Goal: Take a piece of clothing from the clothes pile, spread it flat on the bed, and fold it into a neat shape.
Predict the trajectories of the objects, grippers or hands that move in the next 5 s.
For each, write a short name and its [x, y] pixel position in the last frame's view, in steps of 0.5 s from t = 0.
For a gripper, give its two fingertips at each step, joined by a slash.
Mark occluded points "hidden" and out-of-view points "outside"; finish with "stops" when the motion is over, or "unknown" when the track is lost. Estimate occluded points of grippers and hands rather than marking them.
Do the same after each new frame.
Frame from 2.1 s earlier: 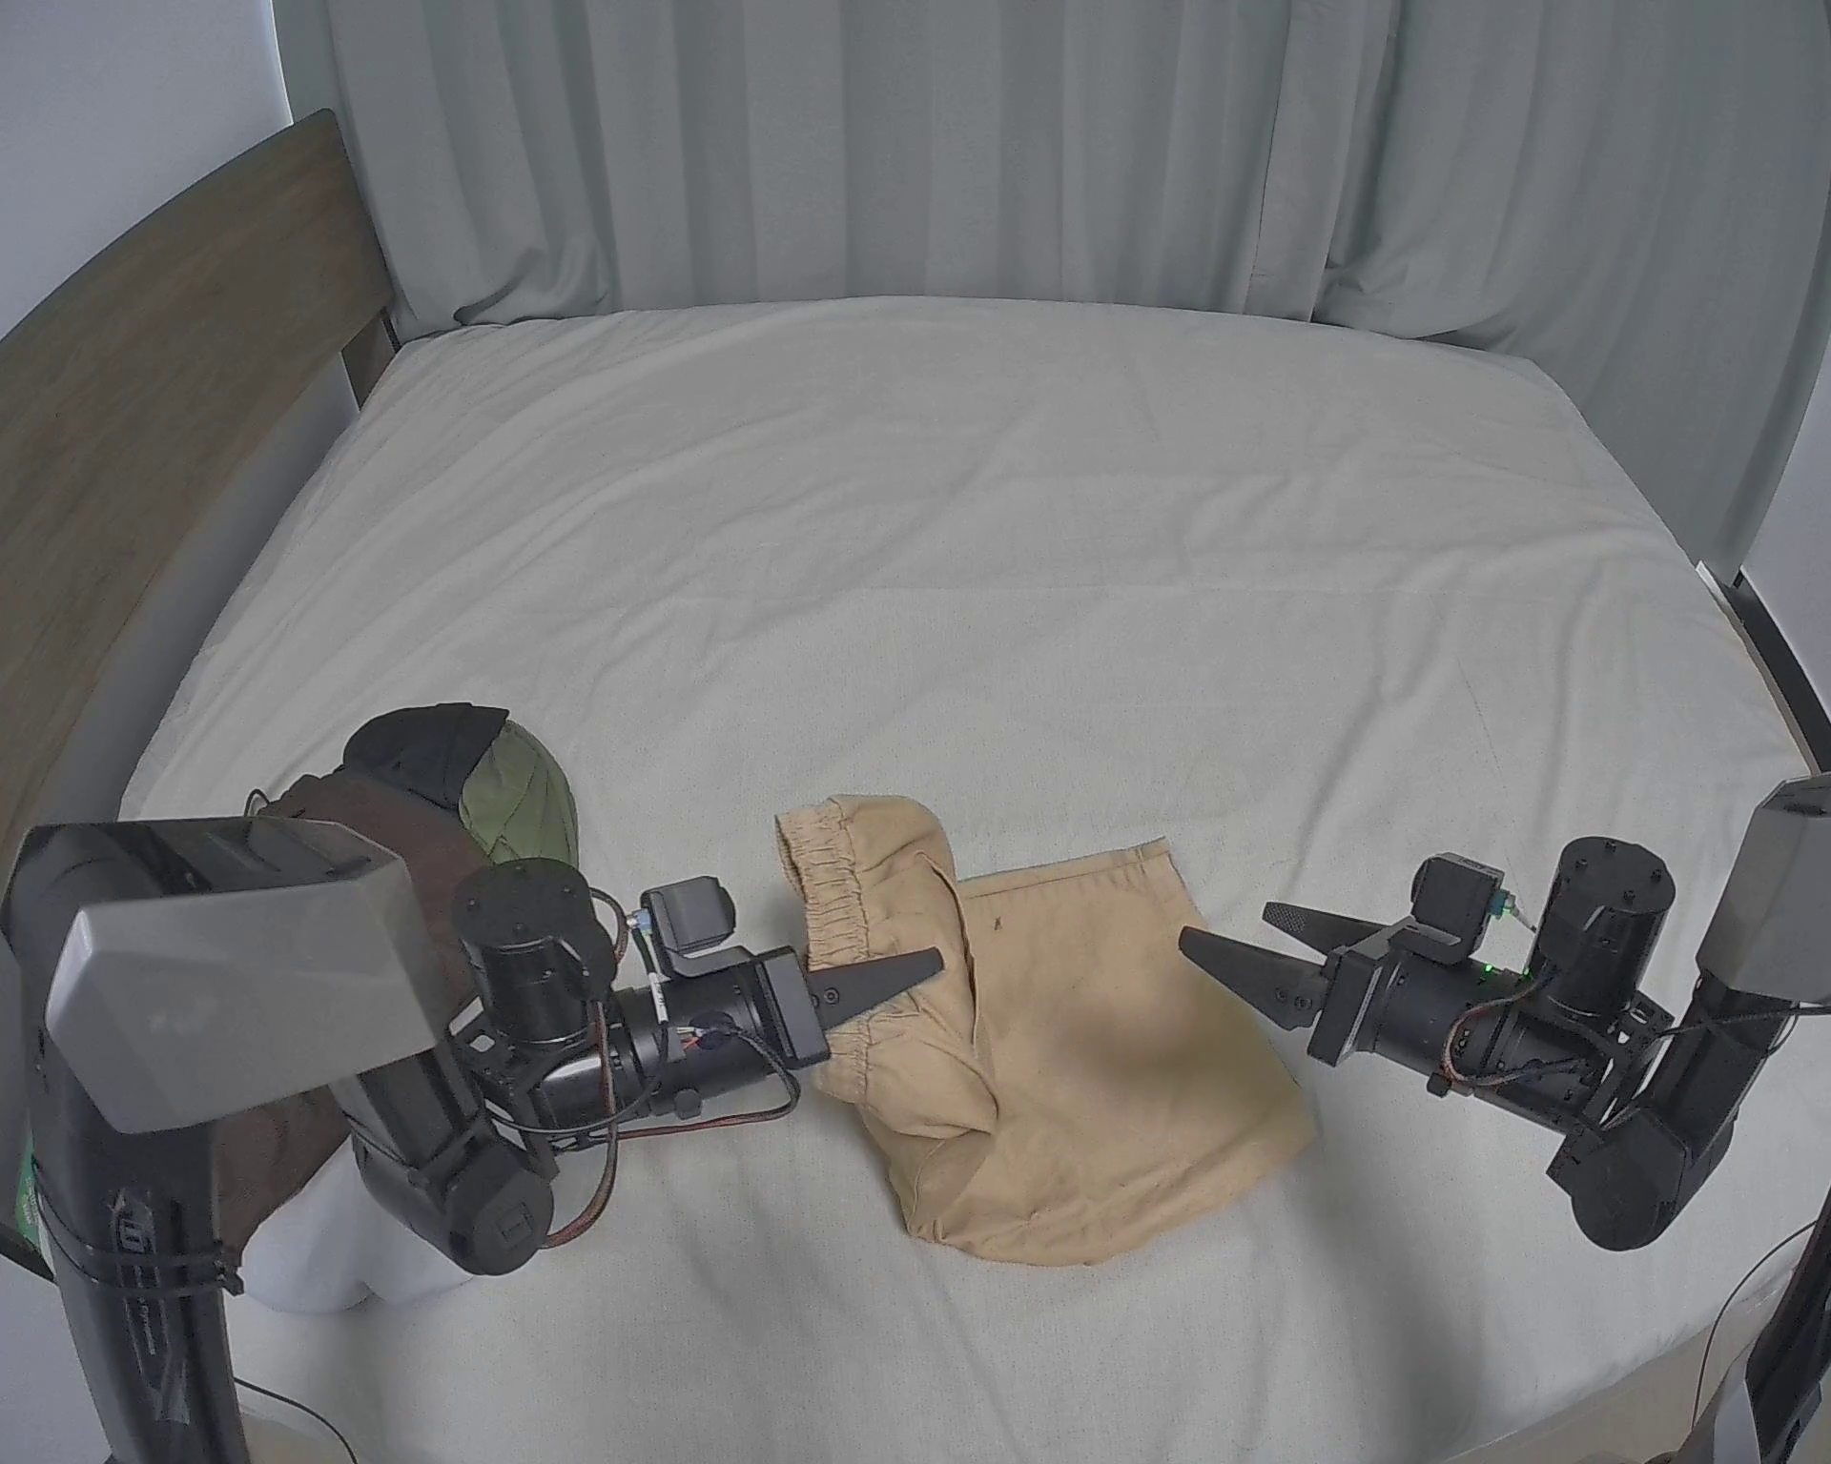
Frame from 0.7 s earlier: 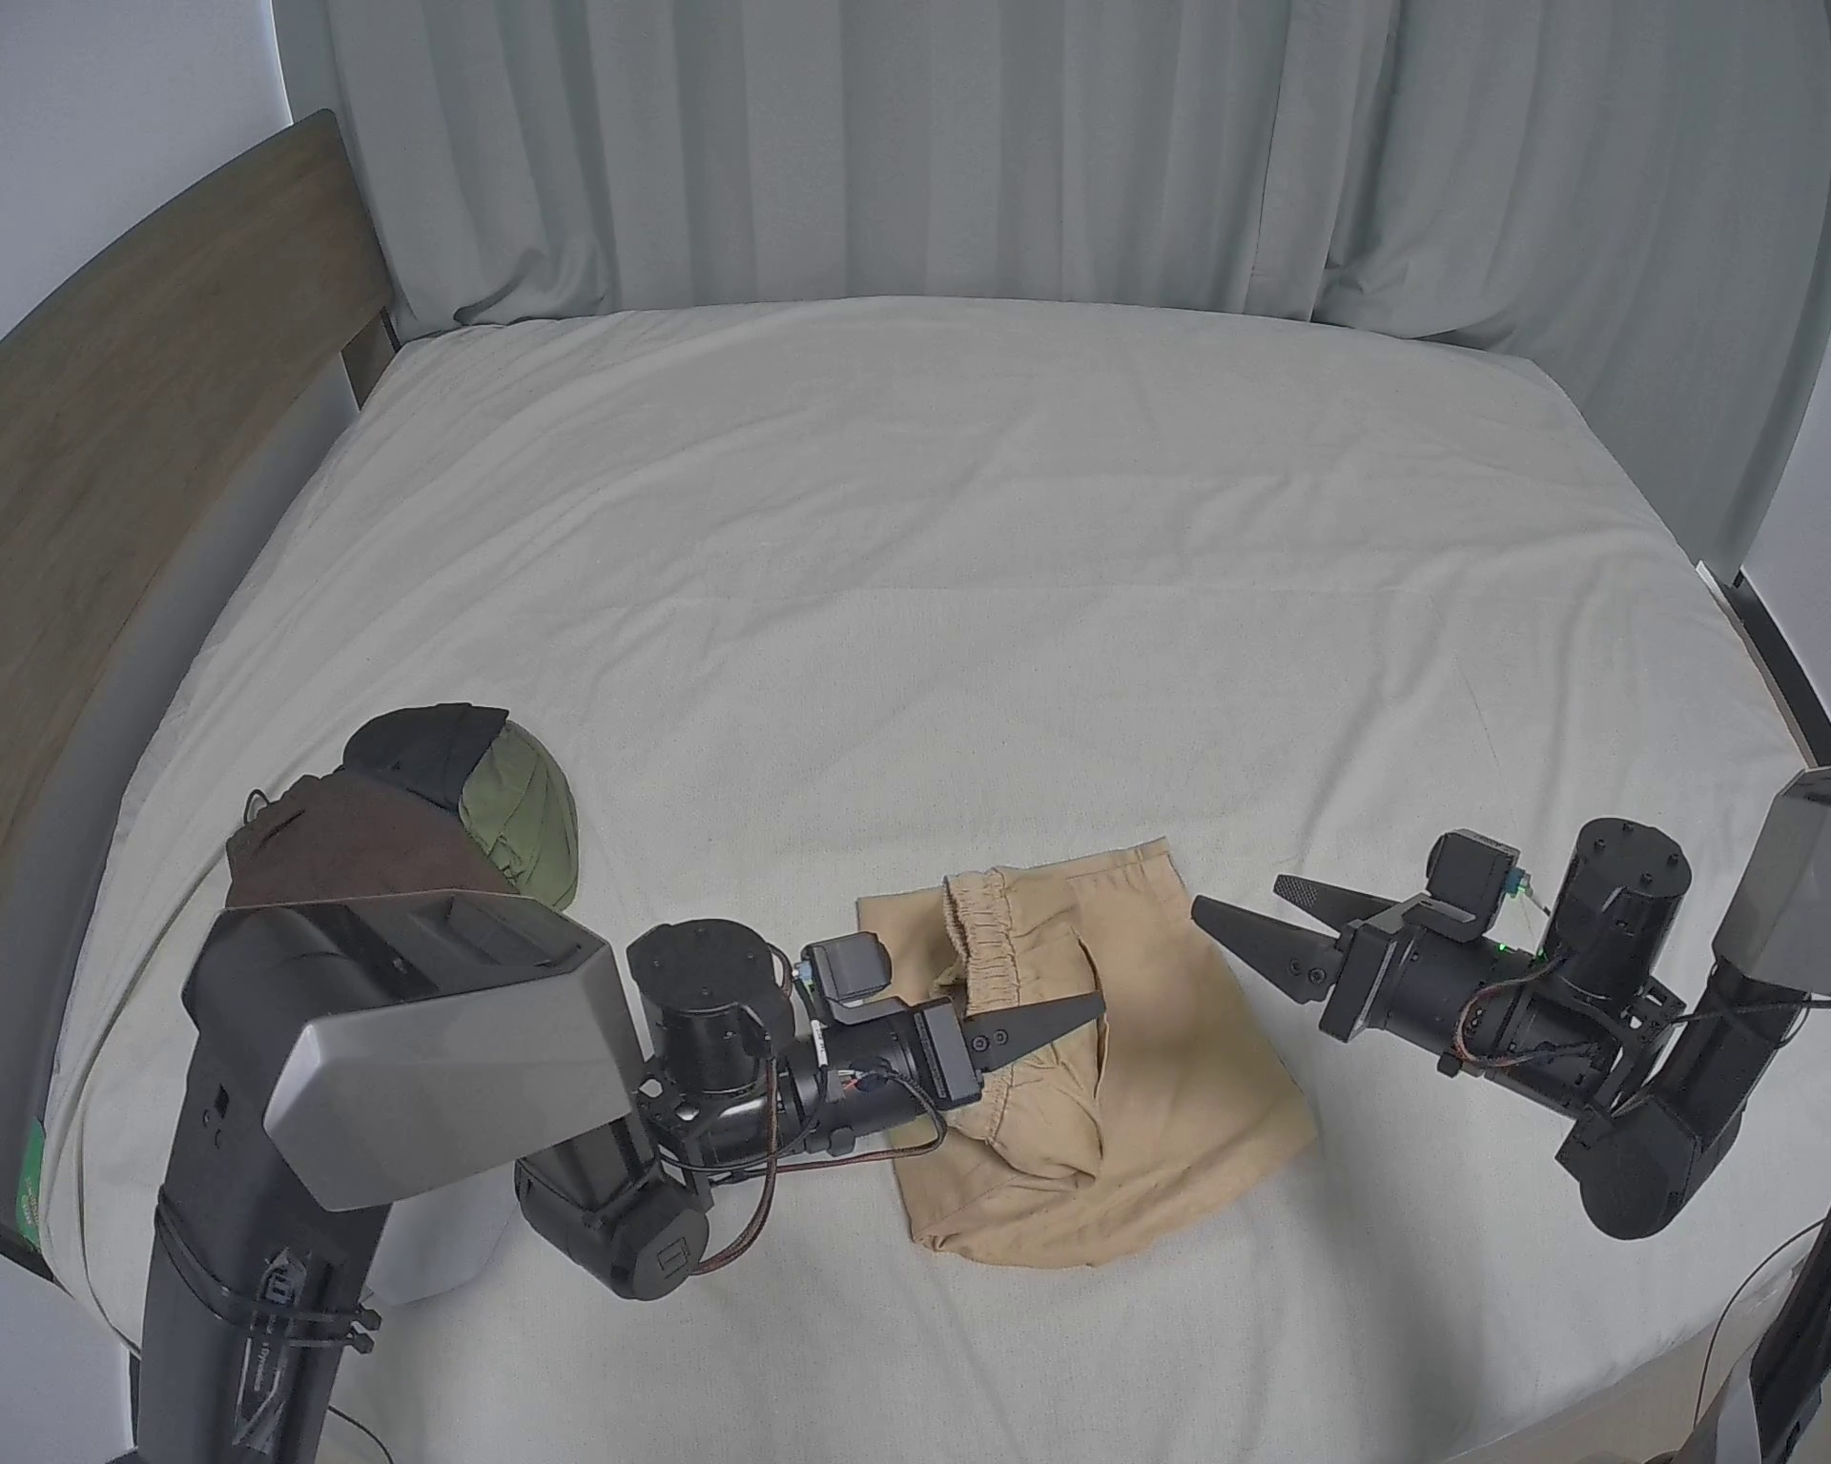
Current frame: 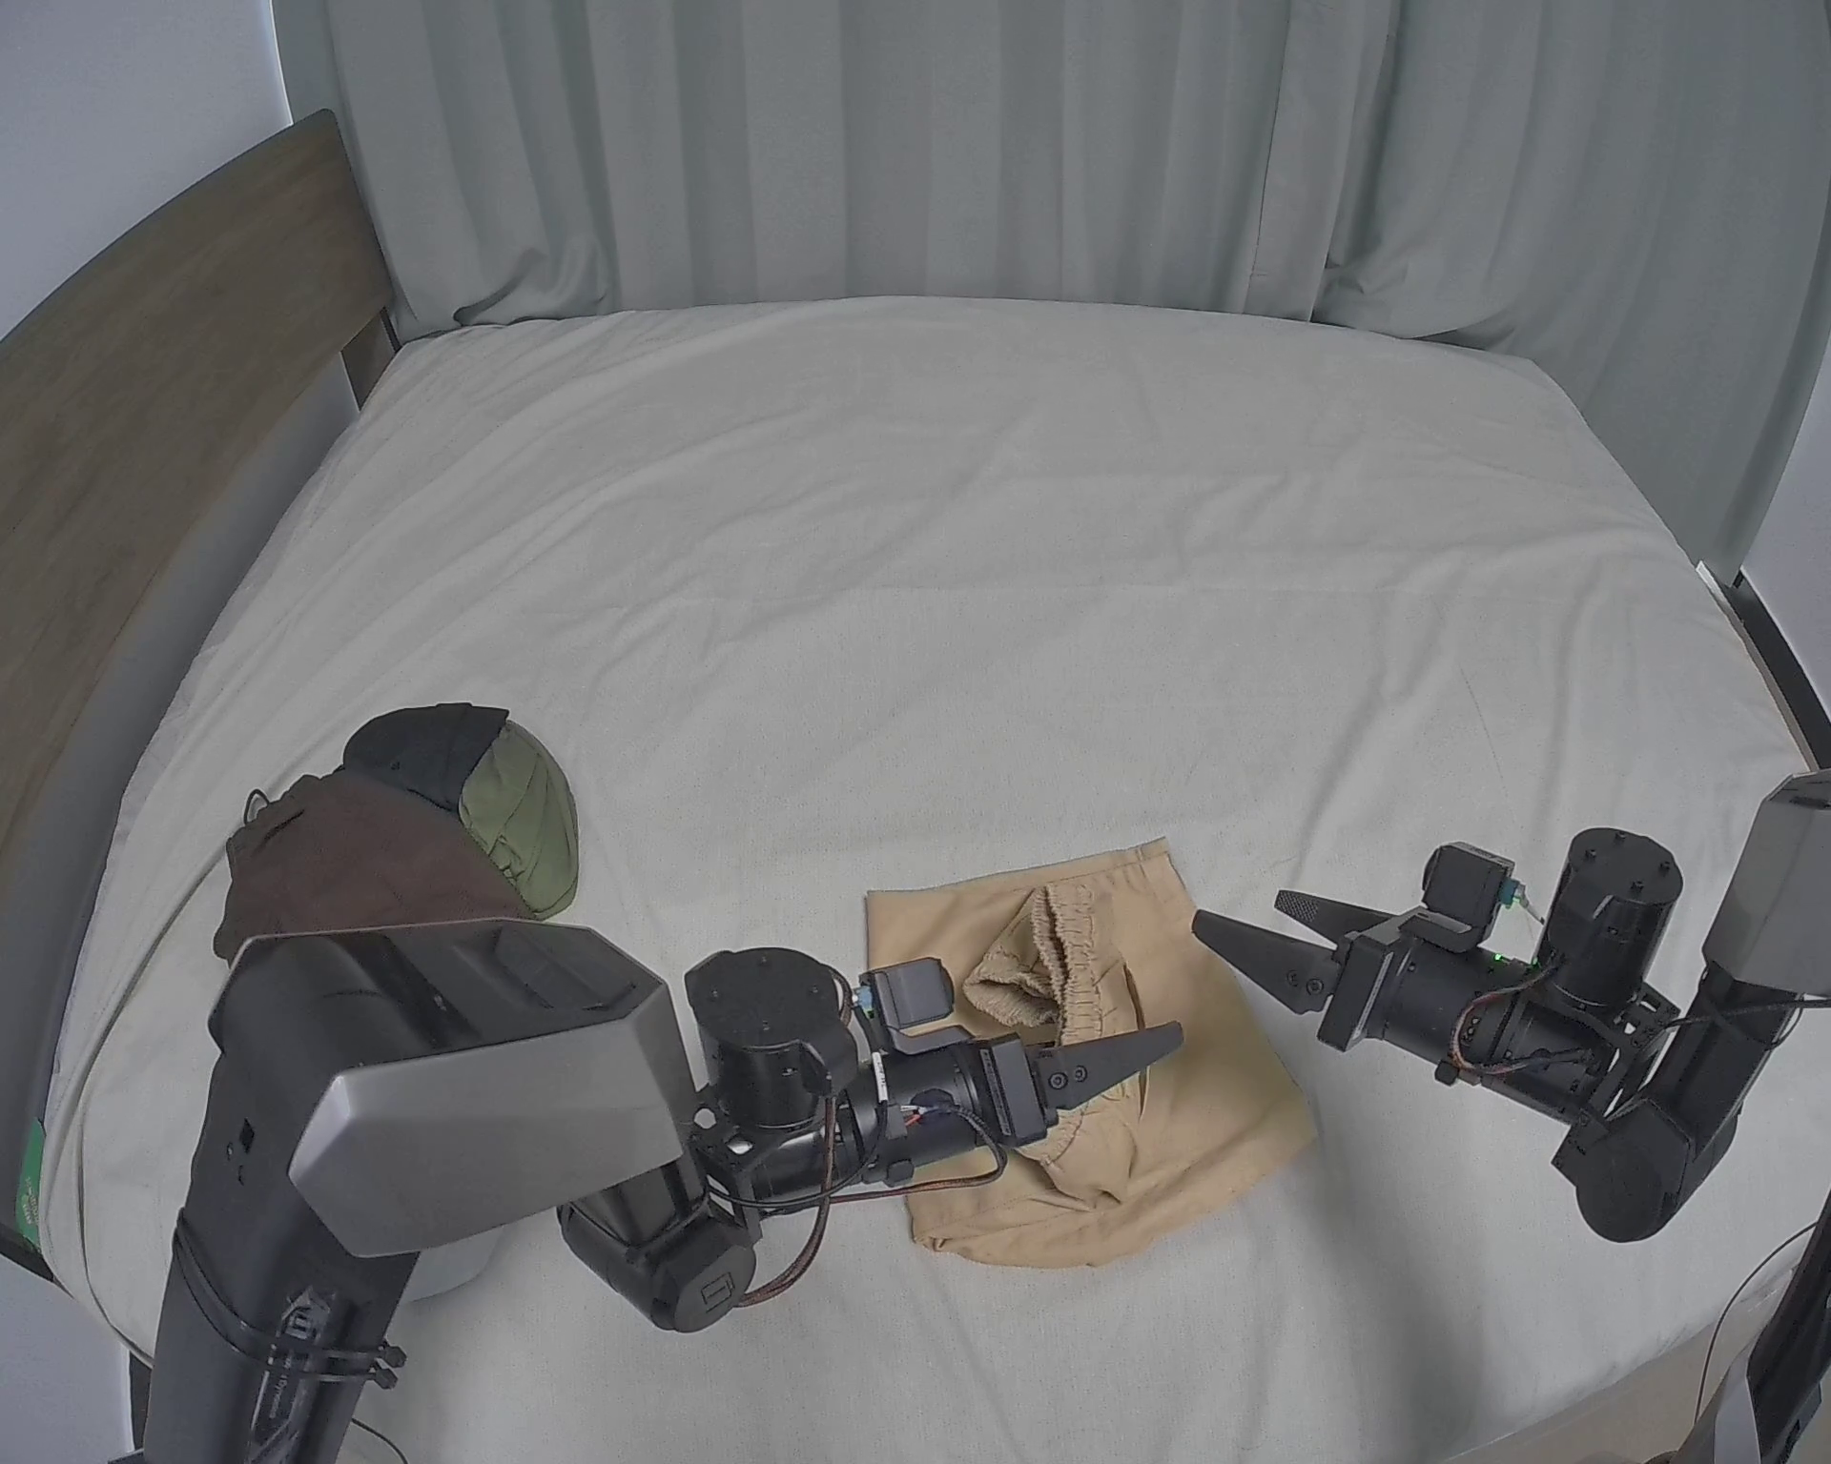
robot's left gripper: [1092, 1042]/[1175, 1036] [1105, 1023]/[1192, 1019] [980, 967]/[1074, 982] [790, 882]/[896, 964] [689, 876]/[787, 971] [656, 884]/[752, 976] [657, 889]/[754, 980] [661, 891]/[756, 983] [664, 895]/[758, 992] stops
robot's right gripper: [1201, 914]/[1282, 893] [1203, 911]/[1284, 890] [1178, 983]/[1260, 964] [1143, 1035]/[1225, 1031] [1124, 1120]/[1213, 1114] [1125, 1155]/[1216, 1149] [1140, 986]/[1227, 1000] [1148, 986]/[1235, 1002] [1171, 970]/[1260, 969] [1223, 1099]/[1312, 1067] [1223, 1146]/[1312, 1118]

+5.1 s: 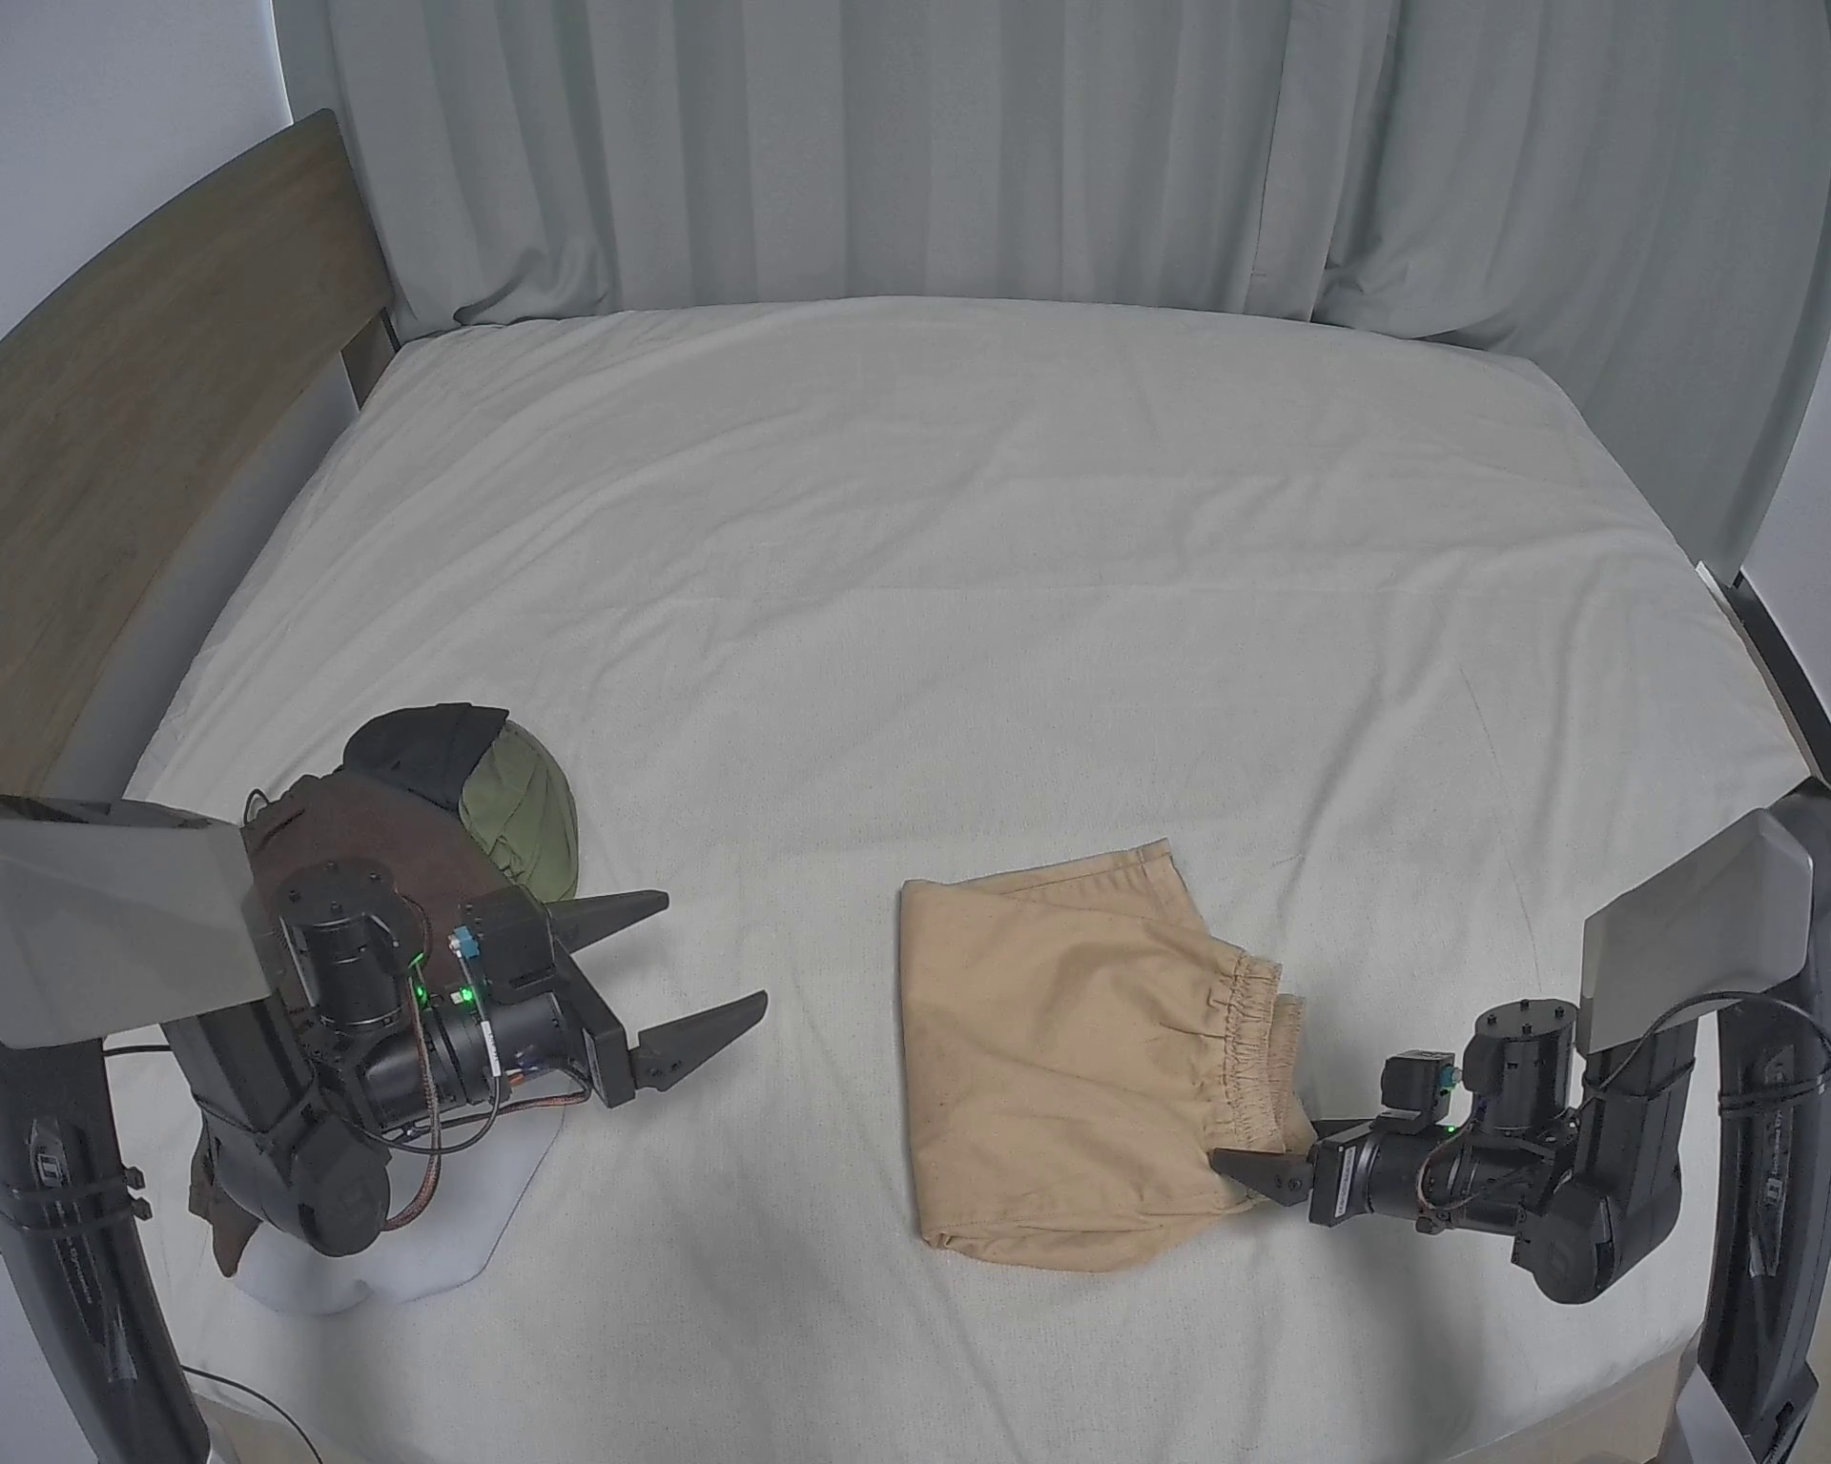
khaki shorts: [1084, 1064] [1084, 1064] [1084, 1061] [1084, 1059] [1079, 1049] [1075, 1035] [1069, 1020] [1058, 1005] [1047, 978] [1027, 908] [1002, 818]
robot's left gripper: [669, 905]/[762, 1003] [668, 907]/[761, 1004] [668, 907]/[761, 1005] [667, 907]/[761, 1004] [662, 904]/[755, 1001] [661, 903]/[754, 999] [661, 911]/[753, 1007] [660, 911]/[753, 1008] [656, 905]/[750, 1002] [644, 894]/[739, 991] [589, 875]/[691, 955]
robot's right gripper: [1219, 1151]/[1307, 1124] [1171, 1153]/[1256, 1141] [1185, 1153]/[1236, 1145] [1204, 1146]/[1219, 1144] [1193, 1110]/[1208, 1107] [1182, 1063]/[1196, 1059] [1179, 1023]/[1192, 1019] [1160, 998]/[1175, 993] [1147, 929]/[1161, 925] [1120, 836]/[1132, 832] [1089, 731]/[1101, 729]

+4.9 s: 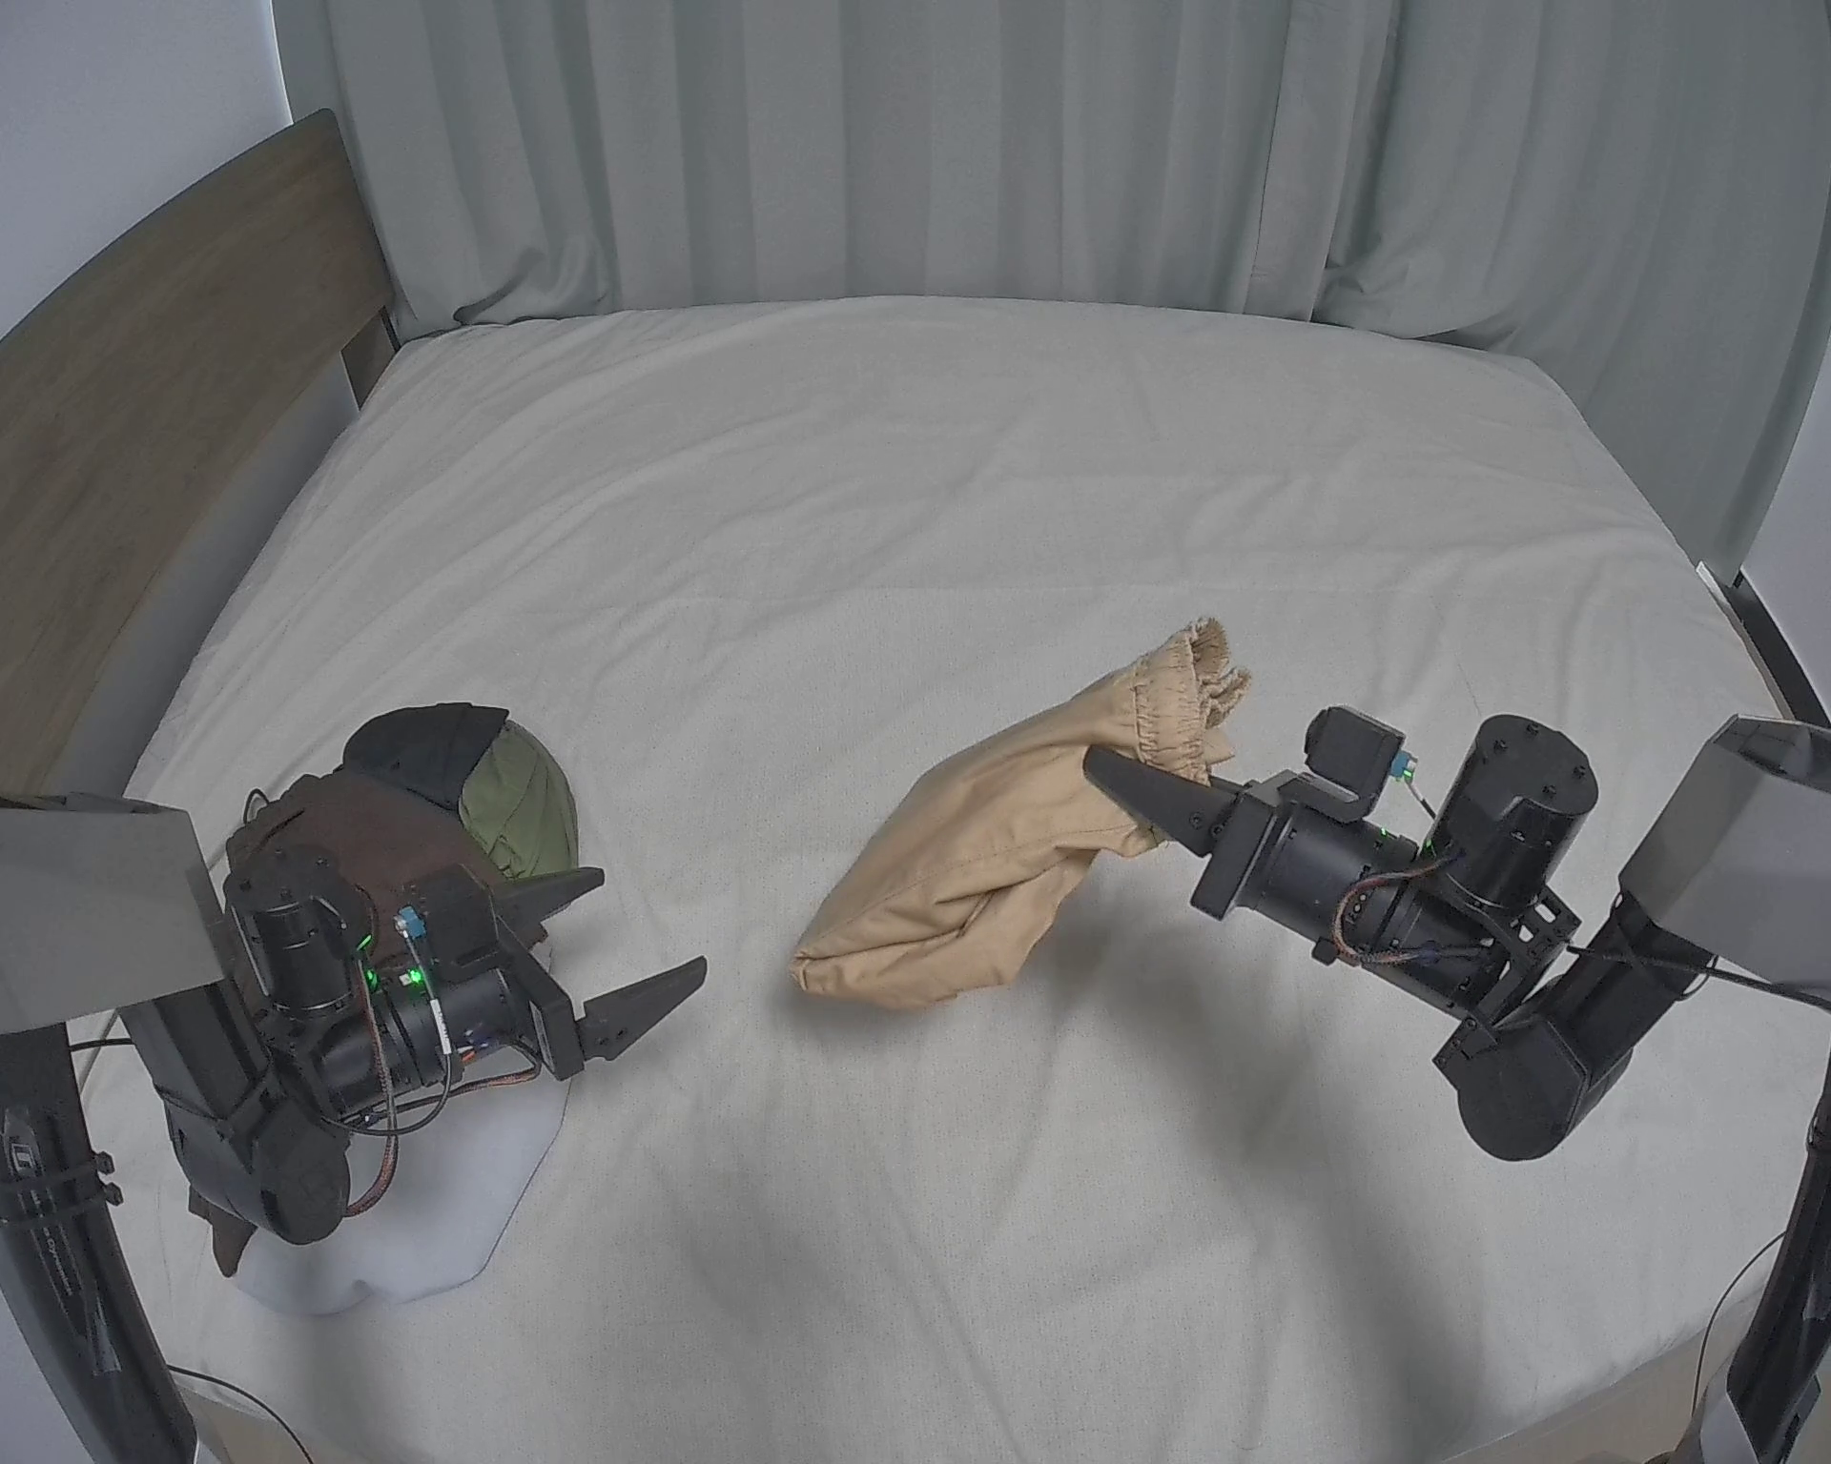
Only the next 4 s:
khaki shorts: [1004, 835] [995, 751] [987, 688] [984, 642] [976, 679] [970, 766] [975, 811] [980, 827] [984, 841]
robot's left gripper: [605, 881]/[702, 969] [579, 868]/[683, 942] [579, 870]/[683, 944] [579, 873]/[683, 947] [577, 877]/[681, 950] [571, 872]/[674, 945] [563, 862]/[666, 936] stops
robot's right gripper: [1093, 751]/[1106, 748] [1075, 662]/[1086, 665] [1063, 594]/[1074, 597] [1050, 557]/[1062, 561] [1031, 580]/[1042, 584] [1055, 741]/[1066, 743] [1072, 844]/[1083, 844] [1060, 874]/[1119, 875] [1148, 861]/[1215, 867]

